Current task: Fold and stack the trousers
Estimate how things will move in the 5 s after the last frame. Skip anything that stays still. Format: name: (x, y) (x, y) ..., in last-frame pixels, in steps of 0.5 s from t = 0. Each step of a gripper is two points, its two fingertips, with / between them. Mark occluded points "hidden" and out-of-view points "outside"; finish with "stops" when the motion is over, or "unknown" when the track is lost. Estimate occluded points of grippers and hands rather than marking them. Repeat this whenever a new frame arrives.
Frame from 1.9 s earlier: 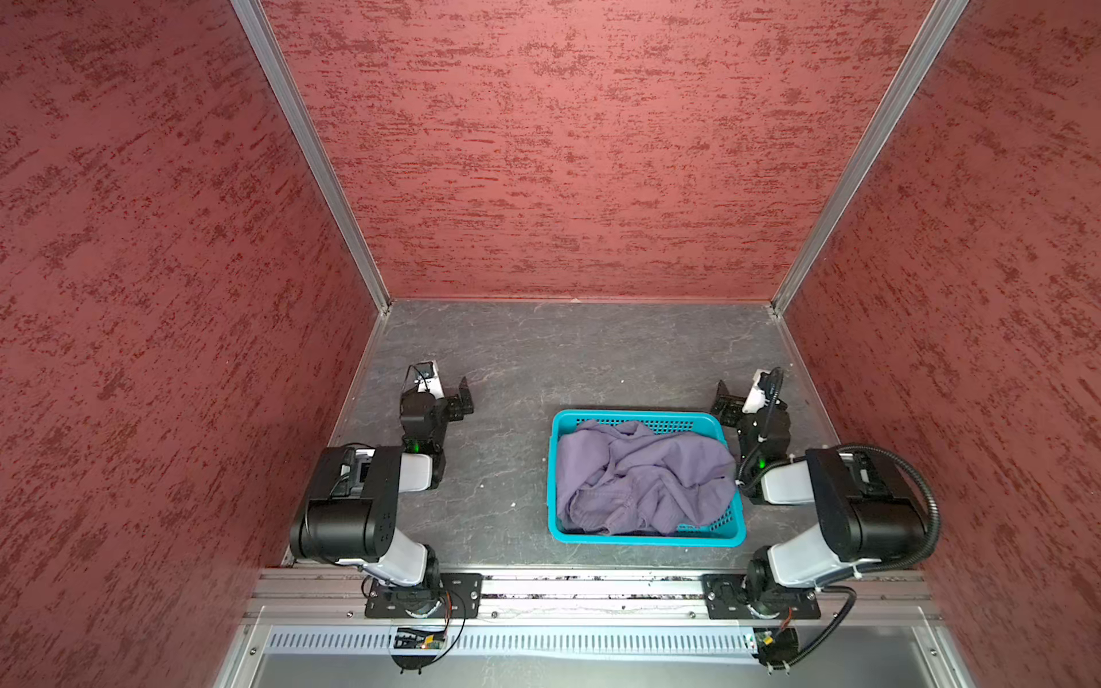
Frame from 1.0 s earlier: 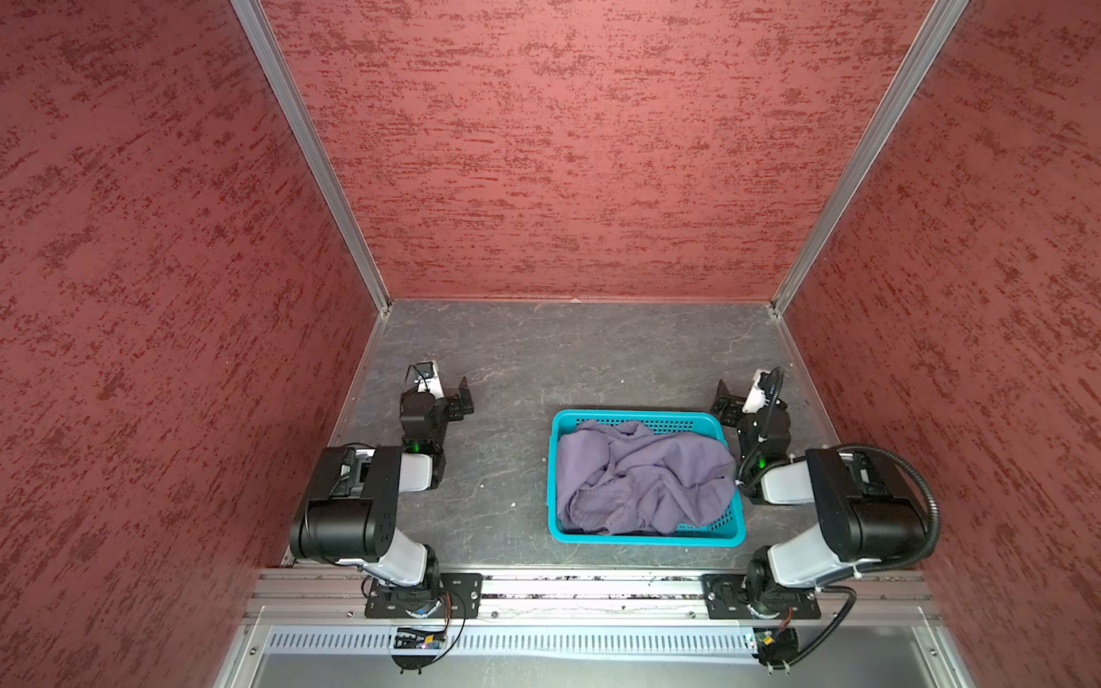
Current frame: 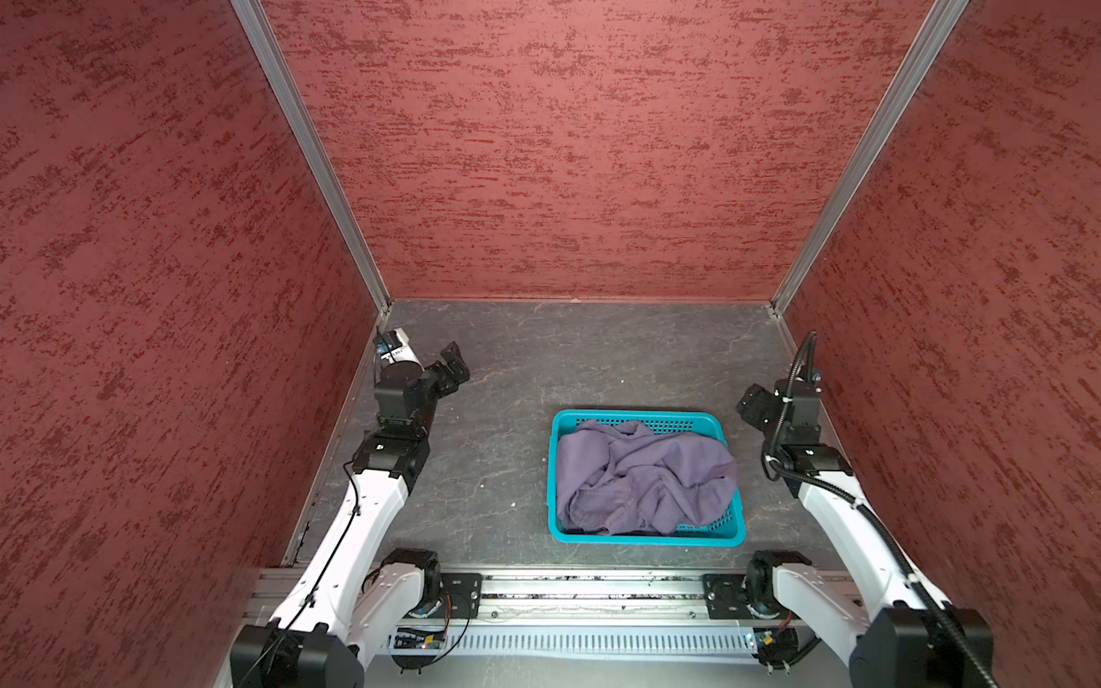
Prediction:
teal plastic basket: (645, 476) (645, 476) (641, 472) (637, 417) (632, 400) stops
purple trousers: (642, 478) (641, 478) (637, 474) (635, 419) (632, 402) (631, 401) (631, 401) (605, 355) (525, 363) (513, 398) (522, 409)
robot's left gripper: (415, 364)/(455, 345) (501, 402)/(524, 388) (552, 432)/(574, 417) (561, 367)/(581, 352) (547, 327)/(571, 306) (579, 346)/(620, 350) (606, 406)/(642, 425) (609, 353)/(612, 354) (419, 263)/(425, 263) (454, 343)/(492, 336) (541, 356)/(582, 366)
robot's right gripper: (749, 389)/(781, 408) (708, 420)/(720, 427) (696, 412)/(705, 416) (699, 367)/(704, 370) (705, 312)/(724, 324) (684, 336)/(723, 346) (718, 347)/(762, 362) (721, 358)/(765, 374) (710, 363)/(751, 379) (697, 367)/(737, 383) (695, 368)/(734, 384)

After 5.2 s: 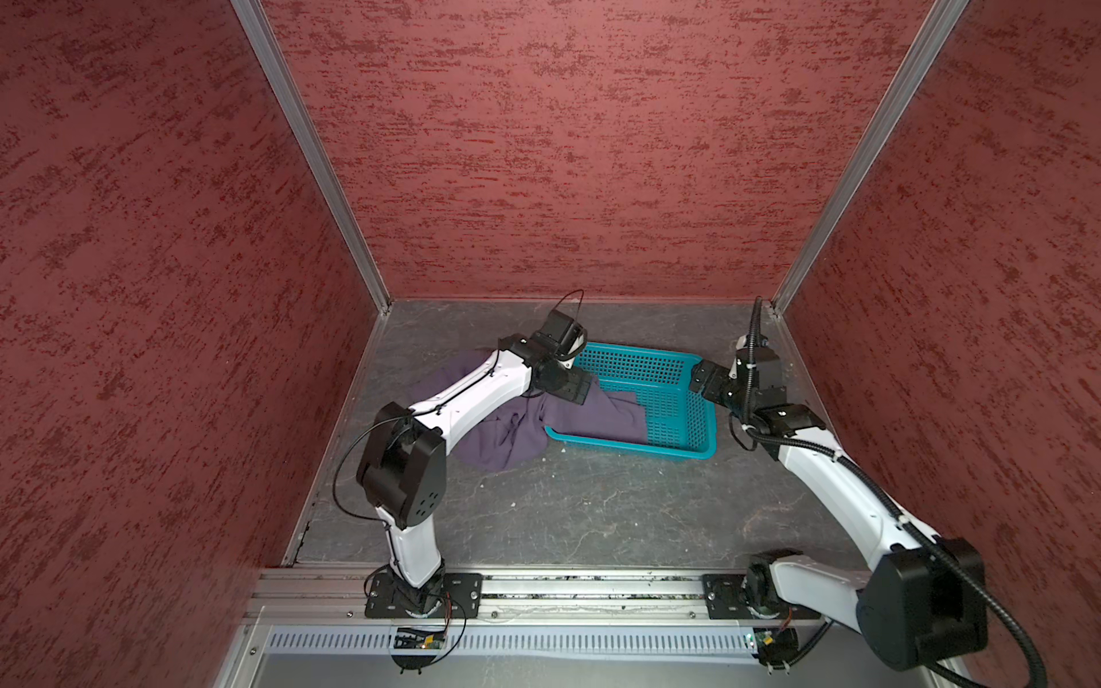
purple trousers: (521, 409) (518, 409) (516, 409) (516, 409) (516, 409) (516, 409) (516, 409) (511, 408) (481, 402) (485, 411) (485, 411)
robot's left gripper: (551, 379)/(586, 391) (566, 397)/(592, 410) (570, 405)/(594, 418) (584, 379)/(585, 380) (518, 321)/(540, 321) (593, 374)/(618, 380) (580, 399)/(611, 404) (596, 382)/(596, 382) (458, 334)/(459, 334) (521, 377)/(527, 375) (550, 395)/(564, 392)
robot's right gripper: (694, 368)/(733, 384) (694, 369)/(733, 385) (693, 370)/(732, 386) (694, 369)/(732, 386) (694, 373)/(732, 389) (694, 374)/(732, 391) (695, 378)/(734, 393) (697, 376)/(736, 391) (671, 376)/(711, 384) (629, 382)/(643, 380) (653, 383)/(666, 384)

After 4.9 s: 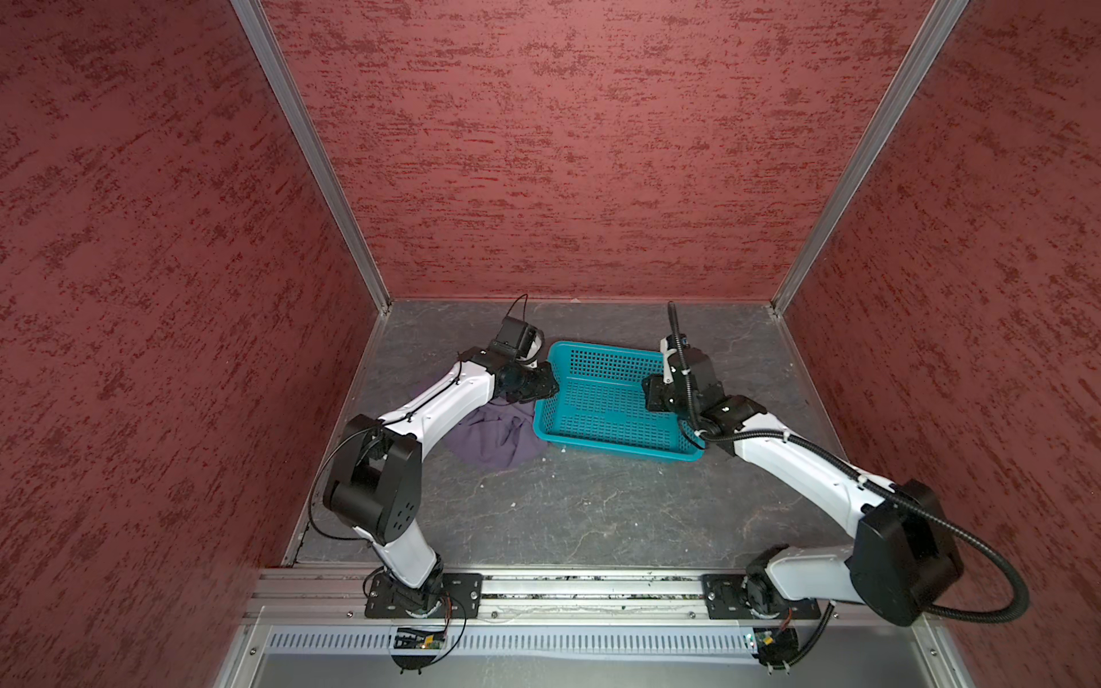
teal plastic basket: (619, 401) (638, 404) (652, 404) (656, 403) (667, 398) (688, 378) (700, 370) (700, 370) (700, 370) (699, 363) (699, 355)
robot's left gripper: (545, 393)/(558, 389) (601, 408)/(615, 406) (570, 347)/(592, 340) (549, 398)/(574, 390) (590, 407)/(616, 402) (614, 385)/(640, 378) (607, 370)/(635, 361) (507, 355)/(539, 335) (460, 373)/(492, 350) (450, 391)/(483, 367) (451, 403)/(483, 377)
robot's right gripper: (643, 382)/(656, 383) (695, 397)/(707, 400) (715, 397)/(729, 401) (714, 397)/(748, 407) (702, 404)/(743, 417) (725, 363)/(764, 379) (721, 326)/(758, 341) (626, 402)/(636, 401) (651, 435)/(655, 436) (702, 404)/(709, 408) (726, 396)/(737, 403)

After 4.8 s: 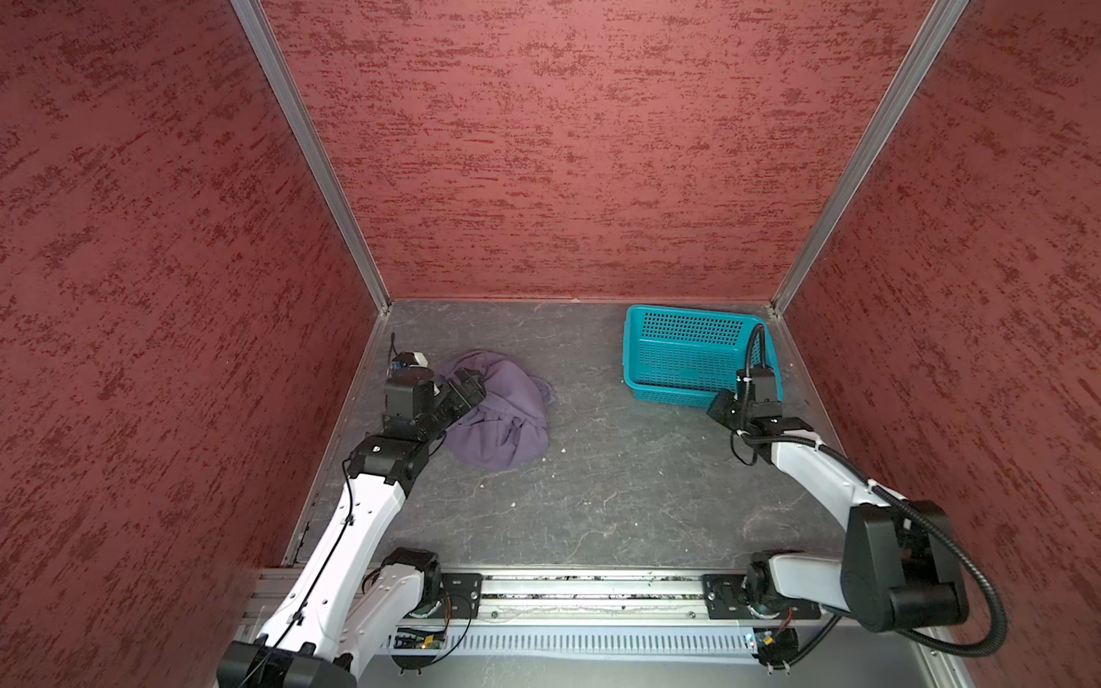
teal plastic basket: (698, 356) (700, 354) (700, 353) (701, 354) (714, 350) (728, 344) (732, 335) stops
purple trousers: (485, 411) (485, 411) (485, 411) (485, 411) (485, 411) (485, 411) (485, 411) (485, 411) (485, 411) (514, 415) (503, 402)
robot's left gripper: (447, 400)/(480, 374) (451, 402)/(484, 377) (453, 401)/(486, 376) (447, 400)/(480, 375) (445, 401)/(478, 375) (438, 402)/(471, 376) (435, 405)/(467, 377) (433, 410)/(466, 382) (472, 420)/(508, 400) (554, 375)/(555, 375) (510, 301)/(512, 301)
robot's right gripper: (716, 402)/(724, 407) (729, 384)/(743, 395) (719, 380)/(741, 403) (738, 384)/(745, 401) (754, 383)/(756, 391) (777, 385)/(777, 389) (789, 353)/(788, 367) (793, 346)/(794, 371) (738, 349)/(762, 370) (743, 364)/(773, 384) (735, 367)/(765, 386)

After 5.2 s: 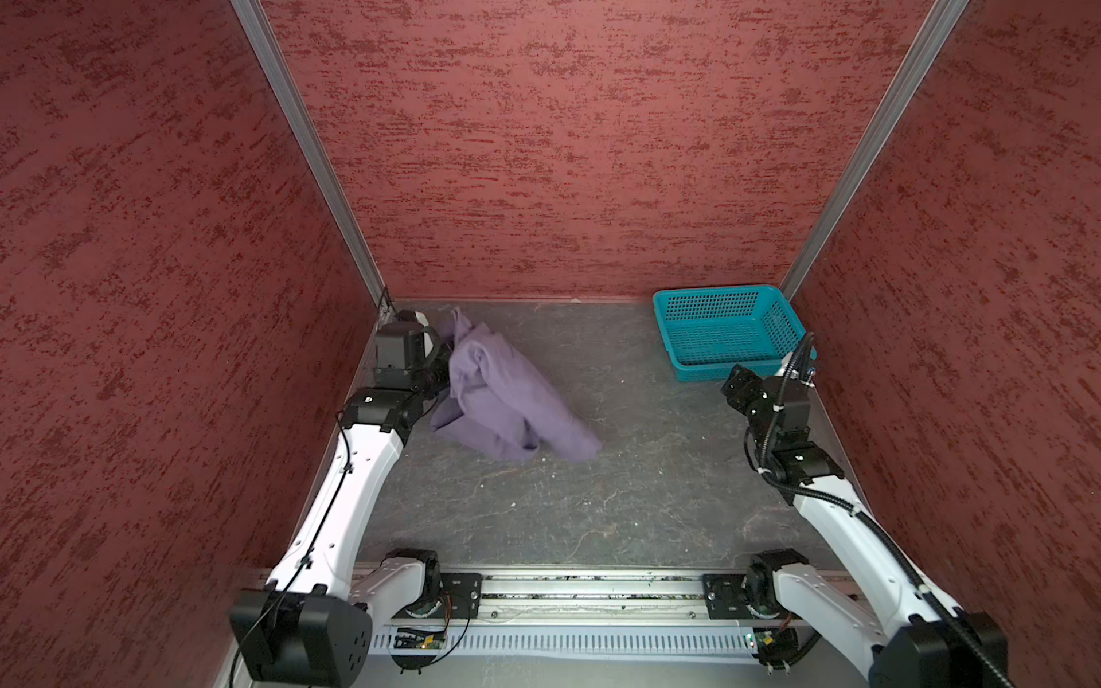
purple trousers: (499, 397) (499, 424) (493, 434) (489, 433) (559, 413) (606, 385) (585, 420) (585, 421) (585, 421) (582, 422) (574, 420)
robot's left gripper: (452, 360)/(474, 346) (453, 378)/(489, 356) (537, 457)/(580, 471) (540, 489)/(563, 503) (651, 375)/(652, 375) (621, 275)/(622, 274) (454, 379)/(470, 352) (556, 367)/(596, 364) (660, 409)/(699, 433) (656, 429)/(686, 455) (667, 385)/(670, 386)
robot's right gripper: (735, 367)/(764, 386) (731, 368)/(761, 386) (712, 373)/(743, 389) (720, 366)/(753, 384) (727, 368)/(761, 387) (709, 355)/(747, 371) (689, 361)/(723, 371) (691, 367)/(702, 370) (757, 403)/(777, 420) (751, 402)/(771, 424) (740, 404)/(755, 419)

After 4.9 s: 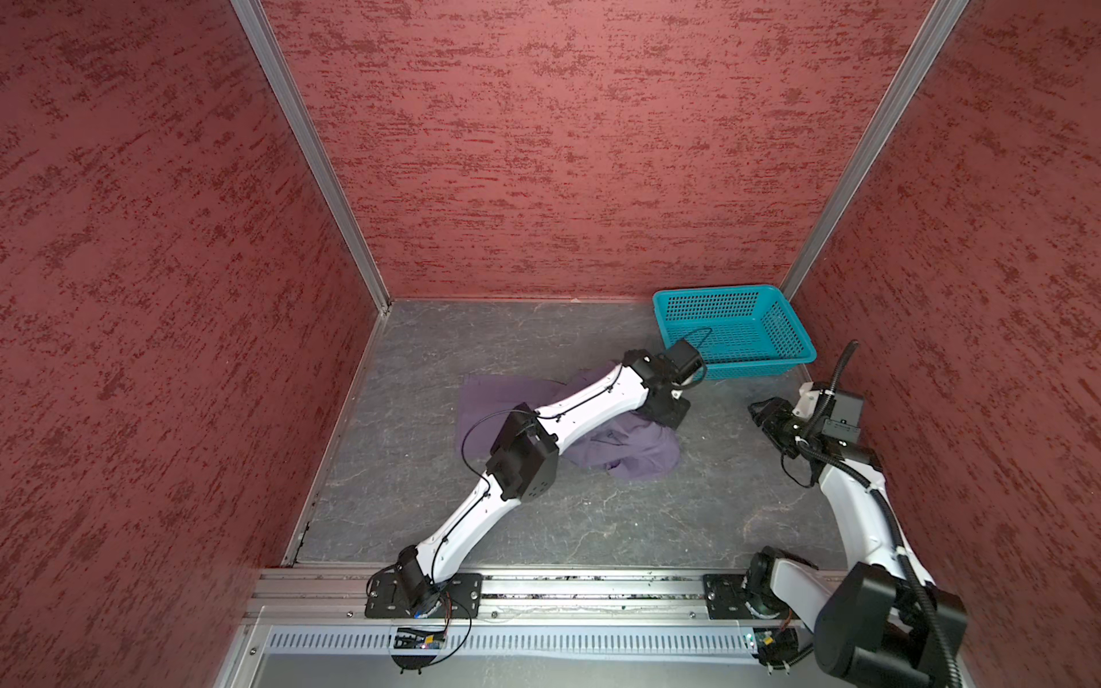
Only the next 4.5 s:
purple trousers: (576, 423) (563, 407) (550, 390) (542, 387) (529, 383) (515, 378) (554, 342) (523, 375) (502, 396) (502, 396)
robot's left gripper: (666, 417)/(669, 419) (615, 259)/(618, 259) (533, 260)/(535, 259) (495, 257)/(498, 256) (476, 246)/(478, 245) (437, 228)/(437, 227) (462, 232)/(463, 231) (428, 245)/(429, 243) (412, 293)/(413, 291) (413, 295)/(414, 293)
robot's right gripper: (748, 406)/(762, 421) (687, 394)/(720, 405) (593, 376)/(626, 365) (532, 324)/(559, 303) (508, 345)/(517, 335) (512, 400)/(514, 398) (619, 280)/(621, 280) (517, 372)/(530, 362) (552, 405)/(580, 389) (593, 428)/(624, 421)

